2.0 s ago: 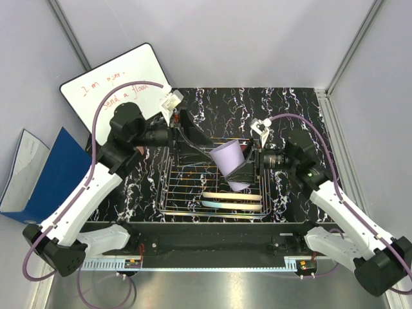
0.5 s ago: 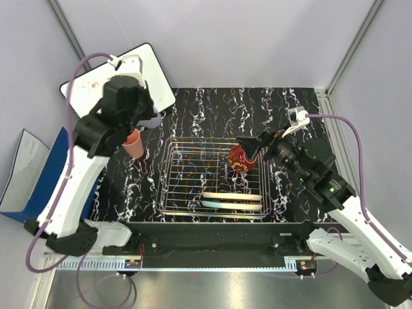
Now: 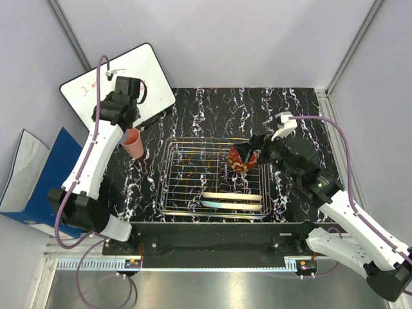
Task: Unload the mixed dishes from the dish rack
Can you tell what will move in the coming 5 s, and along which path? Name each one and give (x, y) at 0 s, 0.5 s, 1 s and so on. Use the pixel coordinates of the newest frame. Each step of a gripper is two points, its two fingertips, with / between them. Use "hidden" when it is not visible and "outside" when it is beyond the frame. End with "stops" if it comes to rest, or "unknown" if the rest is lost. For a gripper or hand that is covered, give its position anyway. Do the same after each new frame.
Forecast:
lavender cup: (126, 127) (127, 132) (129, 136) stops
robot's left gripper: (124, 116)/(125, 116) (130, 115)/(131, 115) (133, 119)/(135, 119) (120, 120)/(141, 115) (137, 106)/(164, 101) (175, 140)/(198, 145) (195, 171)/(210, 185) (201, 178)/(214, 194) (170, 156)/(193, 164) (152, 161)/(175, 161) (154, 167)/(175, 165)
robot's right gripper: (235, 144)/(254, 141) (233, 146)/(252, 142) (232, 147)/(251, 143) (231, 147)/(250, 144) (240, 142)/(262, 143) (252, 151)/(273, 152) (245, 161)/(264, 158) (245, 167)/(264, 164) (266, 165)/(287, 174) (262, 170)/(282, 178) (266, 174)/(266, 174)

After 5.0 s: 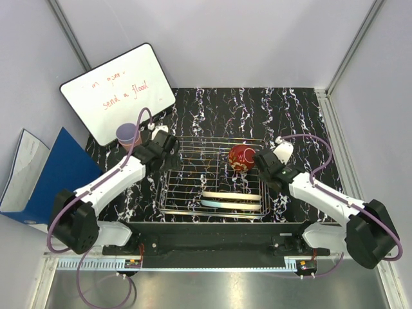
wire dish rack: (213, 177) (219, 167) (224, 150) (228, 130) (226, 125) stops
red floral bowl: (242, 158) (249, 151) (253, 136) (253, 114) (251, 110) stops
pink and cream plate: (232, 196) (233, 185) (238, 165) (244, 140) (241, 135) stops
blue and cream plate: (230, 205) (232, 194) (237, 173) (244, 148) (240, 142) stops
robot's left gripper: (153, 167)/(175, 165) (160, 167)/(167, 167) (179, 155)/(179, 155) (182, 137)/(182, 137) (177, 136)/(192, 133) (180, 121)/(200, 118) (204, 118)/(222, 128) (211, 112)/(225, 126) (213, 109)/(224, 125) (217, 110)/(224, 125) (220, 112)/(225, 128)
robot's right gripper: (266, 173)/(267, 174) (265, 170)/(265, 170) (278, 153)/(278, 153) (273, 126)/(273, 126) (267, 121)/(275, 124) (271, 97)/(289, 106) (276, 105)/(293, 115) (270, 126)/(286, 134) (268, 133)/(284, 140) stops

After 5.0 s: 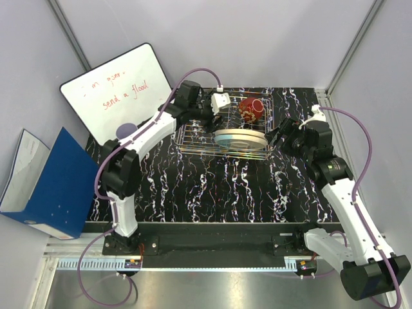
wire dish rack: (225, 124) (225, 124) (225, 124) (225, 124) (225, 124) (226, 124) (223, 122) (219, 118) stops
red floral bowl: (250, 109) (250, 109) (250, 109) (250, 109) (251, 109) (251, 109) (246, 105) (236, 98) stops
pink and cream plate: (241, 136) (241, 135) (242, 133) (243, 132) (244, 130) (244, 127) (241, 121) (236, 110) (225, 94) (214, 90) (206, 105)
blue and cream plate: (241, 142) (241, 142) (241, 142) (241, 142) (241, 142) (241, 142) (242, 138) (239, 131) stops
robot's left gripper: (220, 112)/(225, 128) (216, 109)/(221, 125) (219, 115)/(223, 131) (224, 120)/(227, 135) (230, 129)/(230, 132) (230, 128)/(230, 131) (229, 121)/(230, 124) (227, 109)/(228, 112) (226, 100)/(228, 102) (219, 80)/(221, 82) (219, 104)/(220, 106)

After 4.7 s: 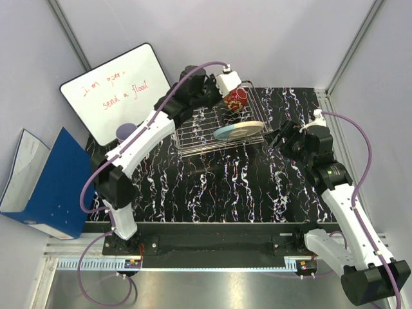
pink and cream plate: (209, 92) (204, 114) (200, 113) (215, 138) (221, 147) (223, 149) (228, 152) (233, 149) (246, 125) (290, 112) (300, 122)
robot's left gripper: (222, 90)/(224, 93) (218, 113)/(219, 116) (216, 114)/(217, 116) (235, 157)/(234, 158) (239, 163)/(238, 164) (241, 161)/(241, 162) (246, 165)/(246, 166) (249, 155)/(251, 165) (232, 133)/(240, 145) (164, 128)/(193, 135) (167, 137)/(194, 143)
robot's right gripper: (265, 136)/(280, 144) (263, 133)/(277, 142) (263, 129)/(276, 138) (255, 121)/(269, 129) (247, 128)/(257, 134) (243, 131)/(251, 135) (240, 137)/(241, 138) (243, 139)/(244, 140) (266, 114)/(266, 115) (322, 109)/(322, 111) (319, 118)/(319, 120)

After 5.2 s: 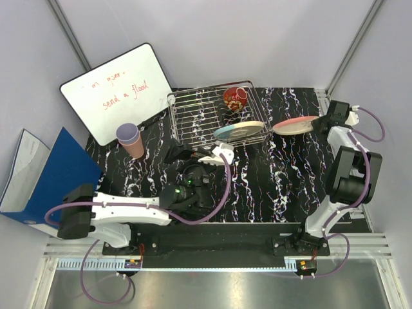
pink and cream plate: (297, 126) (292, 113) (290, 109) (288, 111) (284, 115) (281, 119) (278, 118) (277, 121) stops
robot's left gripper: (174, 139)/(199, 146) (187, 139)/(209, 148) (192, 139)/(212, 149) (193, 140)/(214, 149) (196, 143)/(217, 153) (197, 143)/(217, 153) (199, 143)/(218, 154) (201, 143)/(219, 154) (205, 146)/(222, 158) (195, 117)/(218, 125) (206, 105)/(222, 122)
robot's right gripper: (314, 125)/(315, 126) (308, 115)/(309, 116) (306, 110)/(306, 112) (304, 113)/(305, 114) (299, 118)/(300, 122) (295, 120)/(297, 130) (293, 114)/(294, 127) (295, 119)/(296, 132) (303, 130)/(305, 144) (299, 99)/(303, 112) (294, 117)/(300, 128)

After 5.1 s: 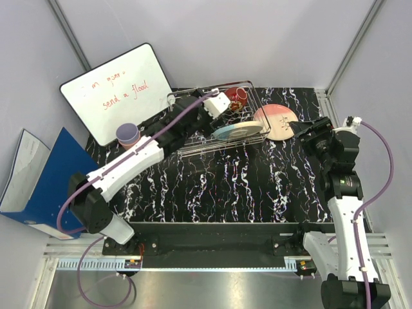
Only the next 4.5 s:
wire dish rack: (219, 118) (219, 118) (219, 118) (219, 118) (215, 117) (208, 115) (203, 113) stops
red floral bowl: (236, 98) (236, 98) (236, 98) (235, 98) (229, 95) (220, 91) (213, 89) stops
blue and cream plate: (239, 131) (239, 131) (239, 130) (241, 128) (241, 125) (241, 123) (233, 123) (219, 128) (235, 140) (247, 151)
robot's left gripper: (200, 104)/(215, 121) (218, 117)/(224, 135) (227, 123)/(232, 137) (234, 129)/(235, 132) (228, 122)/(229, 125) (225, 106)/(227, 109) (230, 139)/(230, 141) (224, 148)/(224, 149) (243, 165)/(242, 166) (247, 164)/(247, 165)
robot's right gripper: (291, 122)/(297, 133) (289, 126)/(296, 136) (286, 130)/(294, 140) (283, 133)/(291, 144) (282, 132)/(289, 142) (282, 131)/(288, 142) (282, 129)/(287, 141) (273, 135)/(279, 146) (267, 137)/(272, 147) (263, 142)/(264, 145)

